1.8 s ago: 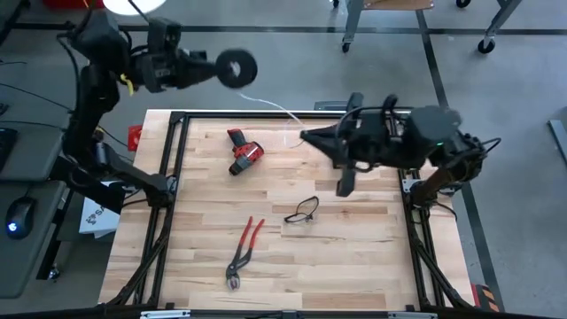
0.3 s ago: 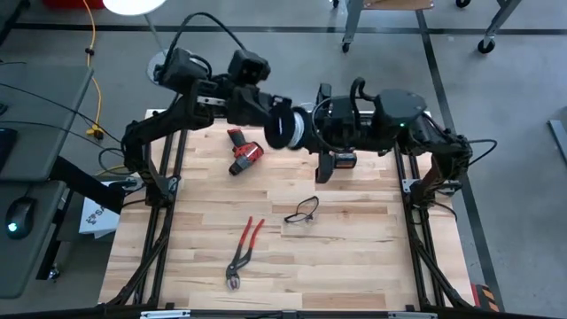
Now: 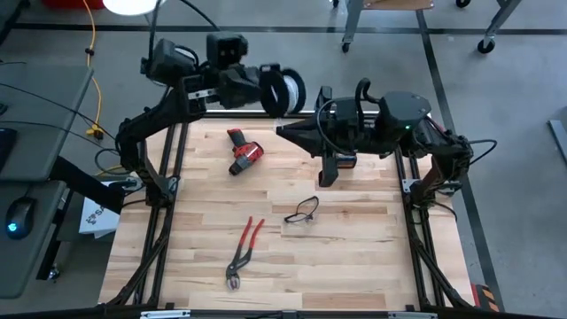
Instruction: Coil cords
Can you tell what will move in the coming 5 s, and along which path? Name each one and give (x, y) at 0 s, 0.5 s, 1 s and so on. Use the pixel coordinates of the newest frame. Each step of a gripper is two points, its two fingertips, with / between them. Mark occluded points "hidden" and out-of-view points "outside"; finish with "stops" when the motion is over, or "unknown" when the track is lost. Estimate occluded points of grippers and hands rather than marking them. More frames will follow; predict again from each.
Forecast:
black spool of white cord: (283, 92) (271, 74) (264, 76) (253, 64) (254, 76) (262, 133) (281, 154) (285, 122) (281, 85) (257, 82) (246, 101)
robot's left gripper: (265, 92)/(265, 92) (255, 78)/(255, 78) (250, 80)/(250, 80) (245, 79)/(245, 79) (242, 72)/(242, 72) (249, 129)/(249, 129) (268, 158)/(268, 158) (272, 128)/(272, 128) (264, 89)/(264, 89) (257, 89)/(257, 89) (228, 118)/(228, 118)
robot's right gripper: (276, 131)/(276, 131) (264, 134)/(266, 123) (256, 132)/(258, 116) (255, 136)/(255, 134) (283, 153)/(283, 153) (299, 126)/(299, 126) (289, 120)/(289, 120) (284, 130)/(284, 126) (270, 135)/(271, 122) (282, 141)/(286, 128) (271, 134)/(273, 122)

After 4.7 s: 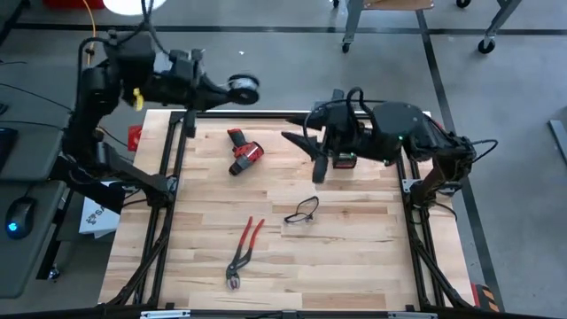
black spool of white cord: (243, 90) (248, 108) (252, 127) (254, 131) (276, 134) (312, 161) (300, 189) (287, 191) (288, 191) (296, 190) (299, 188)
black-framed safety glasses: (303, 211) (303, 211) (303, 211) (303, 211) (303, 211) (303, 211) (303, 211) (298, 215) (293, 219) stops
robot's left gripper: (237, 98)/(237, 98) (235, 126)/(235, 126) (243, 137)/(243, 137) (245, 134)/(245, 134) (223, 138)/(223, 139) (212, 170)/(212, 171) (238, 189)/(238, 189) (237, 187)/(237, 187) (245, 190)/(245, 191) (256, 182)/(257, 186) (255, 184)/(256, 188)
robot's right gripper: (283, 134)/(287, 122) (262, 140)/(264, 127) (258, 145)/(260, 133) (259, 139)/(259, 137) (277, 131)/(277, 131) (321, 164)/(321, 164) (299, 185)/(299, 185) (281, 199)/(281, 199) (291, 193)/(291, 192) (298, 192)/(301, 188) (309, 193)/(313, 188)

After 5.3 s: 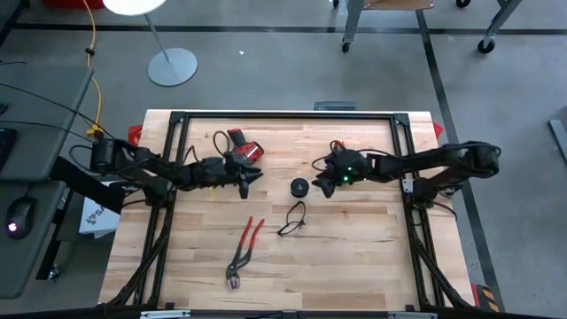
robot's left gripper: (259, 172)/(260, 175) (243, 179)/(244, 182) (228, 190)/(229, 193) (228, 190)/(229, 193) (228, 190)/(229, 193) (228, 190)/(228, 193) (228, 190)/(229, 193) (228, 190)/(229, 193) (228, 190)/(229, 193) (224, 182)/(224, 185) (222, 181)/(222, 184)
robot's right gripper: (311, 184)/(315, 179) (327, 158)/(332, 155) (332, 151)/(338, 146) (342, 162)/(346, 155) (347, 182)/(348, 174) (352, 193)/(351, 184) (356, 185)/(355, 176) (356, 193)/(355, 182) stops

